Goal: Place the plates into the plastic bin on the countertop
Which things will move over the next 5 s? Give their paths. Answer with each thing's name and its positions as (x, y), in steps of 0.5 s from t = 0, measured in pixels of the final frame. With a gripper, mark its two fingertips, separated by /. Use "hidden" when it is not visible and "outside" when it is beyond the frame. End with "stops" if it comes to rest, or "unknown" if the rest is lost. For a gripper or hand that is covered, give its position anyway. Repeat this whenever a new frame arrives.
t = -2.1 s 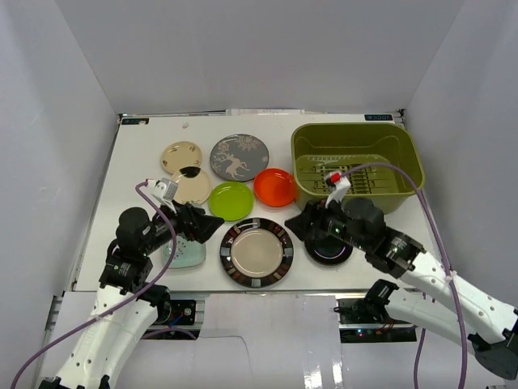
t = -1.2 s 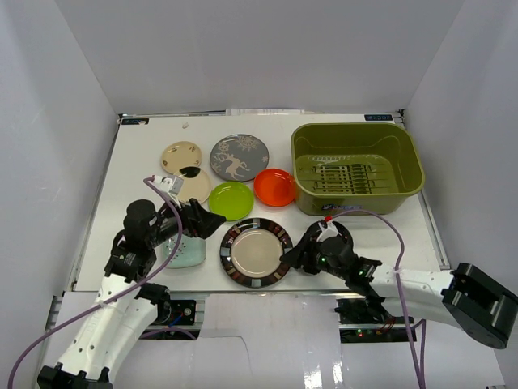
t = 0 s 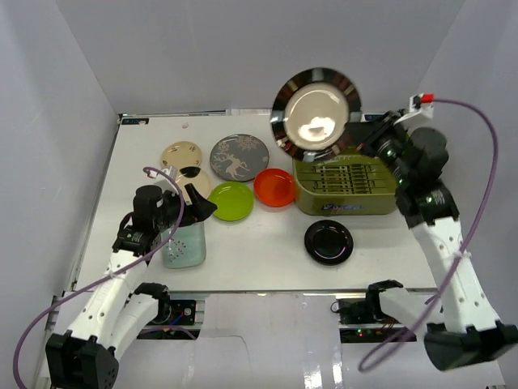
dark striped-rim plate: (316, 114) (350, 155) (347, 170) (346, 176) stops
grey reindeer plate: (240, 158) (240, 158) (240, 158) (240, 158) (243, 158) (245, 158) (230, 147) (221, 131) (230, 141) (235, 149) (251, 163)
robot's left gripper: (197, 209)/(216, 205) (202, 177)/(220, 170) (206, 153)/(223, 147) (208, 150)/(224, 147) (217, 152)/(228, 150) (226, 153)/(226, 153) (199, 140)/(199, 140) (192, 127)/(192, 127) (200, 143)/(200, 143) (202, 146)/(202, 146) (217, 154)/(217, 154)
robot's right gripper: (347, 124)/(348, 124) (376, 158)/(377, 159) (370, 172)/(371, 172) (367, 155)/(385, 170) (362, 148)/(380, 161) (346, 149)/(363, 158) (292, 164)/(310, 161) (270, 160)/(290, 159) (265, 155)/(281, 158) (289, 162)/(308, 163) (275, 162)/(287, 162)

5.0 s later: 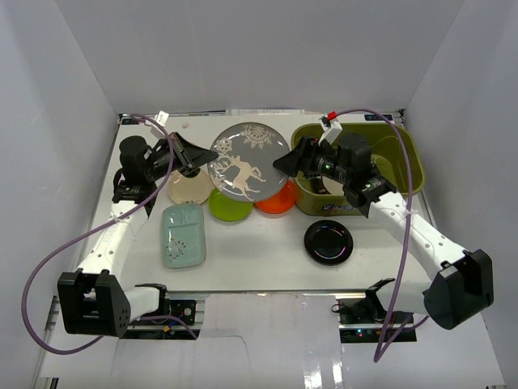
grey reindeer plate: (249, 162) (272, 166) (348, 156) (345, 175) stops
pale teal rectangular plate: (184, 235) (184, 235) (184, 235) (184, 235) (184, 235) (184, 235) (185, 236) (199, 236) (269, 170) (350, 151) (344, 170)
robot's left gripper: (216, 153)/(216, 153) (211, 170)/(221, 169) (211, 207)/(224, 216) (214, 217)/(227, 227) (210, 213)/(225, 220) (171, 181)/(196, 181) (166, 194)/(191, 191) (162, 194)/(188, 189) (158, 196)/(184, 189) (171, 199)/(195, 193) (180, 206)/(198, 195)
robot's right gripper: (275, 162)/(288, 162) (302, 155)/(303, 156) (373, 157)/(373, 157) (366, 171)/(374, 177) (355, 148)/(381, 157) (235, 239)/(248, 235) (194, 244)/(206, 240) (216, 245)/(216, 245) (303, 164)/(303, 164) (371, 166)/(371, 166) (359, 178)/(361, 179)

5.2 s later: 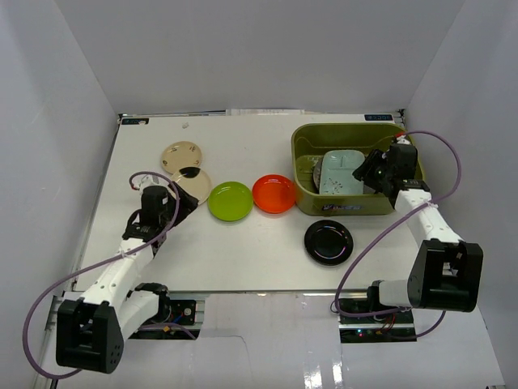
cream plate with black patch: (189, 186) (189, 186) (187, 182) (223, 164) (300, 154) (354, 169) (348, 178) stops
small beige floral plate: (181, 158) (181, 158) (178, 151) (175, 143) stops
black plate: (329, 242) (329, 242) (329, 242) (329, 242) (329, 242) (329, 242) (329, 242) (329, 242) (325, 242) (311, 244) (282, 255)
robot's left gripper: (179, 213)/(195, 199) (170, 211)/(179, 197) (173, 191)/(173, 191) (178, 168)/(178, 168) (298, 149)/(298, 149) (331, 160)/(337, 160) (316, 149)/(338, 152) (195, 141)/(212, 129) (161, 168)/(171, 149) (159, 167)/(168, 149) (162, 154)/(165, 148)
robot's right gripper: (354, 172)/(365, 178) (334, 162)/(353, 167) (283, 218)/(300, 213) (304, 220)/(312, 218) (338, 216)/(338, 216) (350, 223)/(351, 223) (330, 247)/(350, 254) (335, 249)/(354, 264) (335, 254)/(340, 261) (330, 258)/(330, 258) (303, 257)/(303, 257)

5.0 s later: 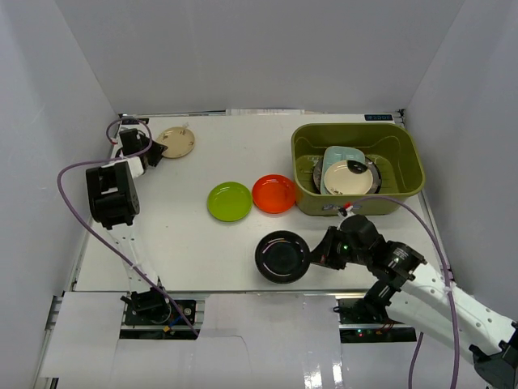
small beige floral plate: (175, 143) (187, 138) (245, 138) (317, 152) (347, 170) (342, 177) stops
black plate: (282, 257) (302, 187) (343, 163) (339, 178) stops
lime green plate: (231, 201) (231, 201) (231, 201) (231, 201) (231, 201) (231, 201) (231, 201) (230, 201) (226, 196) (219, 182) (215, 170)
robot's left gripper: (161, 154)/(165, 147) (167, 158)/(167, 158) (229, 131)/(229, 131) (300, 155)/(300, 155) (326, 162)/(331, 162) (280, 145)/(305, 146) (196, 220)/(212, 209) (203, 216)/(213, 207) (208, 206)/(208, 206) (192, 181)/(192, 181) (190, 178)/(190, 178)
robot's right gripper: (306, 259)/(306, 259) (327, 158)/(327, 158) (364, 182)/(364, 182) (375, 162)/(393, 173) (382, 175)/(384, 176) (357, 190)/(361, 190) (318, 200)/(322, 200) (281, 248)/(292, 251) (278, 229)/(288, 240) (271, 210)/(277, 222) (274, 205)/(275, 210)

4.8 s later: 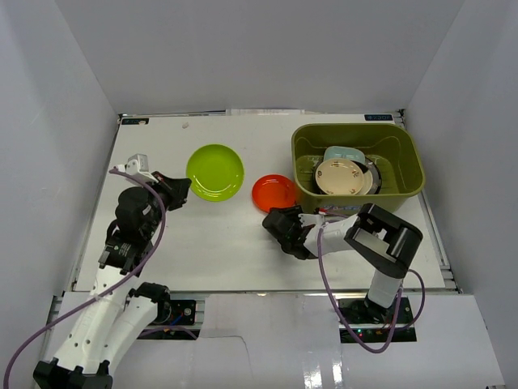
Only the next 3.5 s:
lime green plate: (215, 173) (215, 165) (245, 149) (292, 148) (335, 150) (337, 158) (338, 166) (338, 173)
orange plate: (274, 194) (259, 192) (264, 196) (306, 185) (343, 175) stops
robot's left gripper: (189, 179)/(189, 179) (188, 169)/(188, 169) (193, 133)/(193, 133) (272, 131)/(272, 131) (311, 142)/(311, 142) (324, 156)/(331, 156) (302, 119)/(328, 124) (161, 166)/(180, 186)
robot's right gripper: (273, 208)/(275, 215) (265, 209)/(265, 209) (270, 177)/(270, 177) (363, 159)/(363, 159) (376, 160)/(388, 171) (387, 160)/(389, 161) (371, 157)/(392, 161) (356, 177)/(372, 164)

